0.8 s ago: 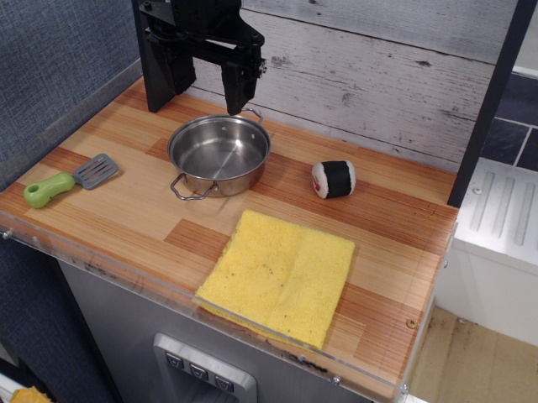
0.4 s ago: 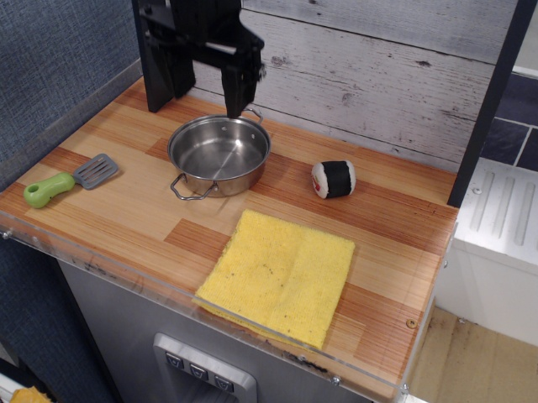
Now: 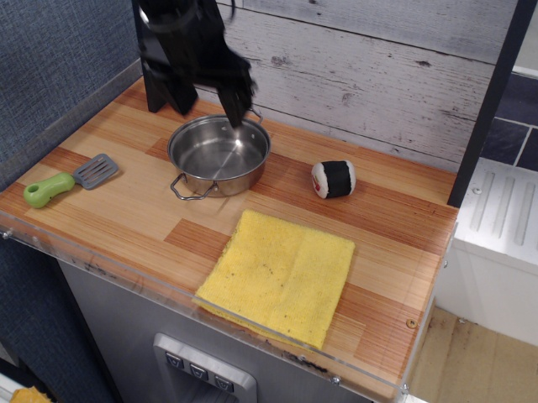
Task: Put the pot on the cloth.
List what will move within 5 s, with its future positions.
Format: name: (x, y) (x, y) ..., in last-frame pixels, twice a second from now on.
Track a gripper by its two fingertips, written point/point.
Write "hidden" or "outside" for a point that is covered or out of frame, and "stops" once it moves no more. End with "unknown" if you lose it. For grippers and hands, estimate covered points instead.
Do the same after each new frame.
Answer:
steel pot: (219, 156) (219, 156) (219, 156) (219, 156) (224, 147) (230, 136) (241, 149) (251, 199) (253, 233) (264, 250) (271, 254)
yellow cloth: (278, 277) (278, 277) (278, 277) (278, 277) (278, 277) (278, 277) (278, 277) (278, 277) (280, 278) (286, 282) (288, 283)
black robot gripper: (184, 113)/(236, 127) (220, 132)/(268, 148) (232, 138)/(279, 154) (228, 154)/(274, 172) (242, 152)/(269, 164) (259, 140)/(269, 146) (269, 147)/(279, 153) (282, 205)/(292, 211) (283, 246)/(294, 253) (296, 274)/(308, 282) (277, 199)/(312, 215)

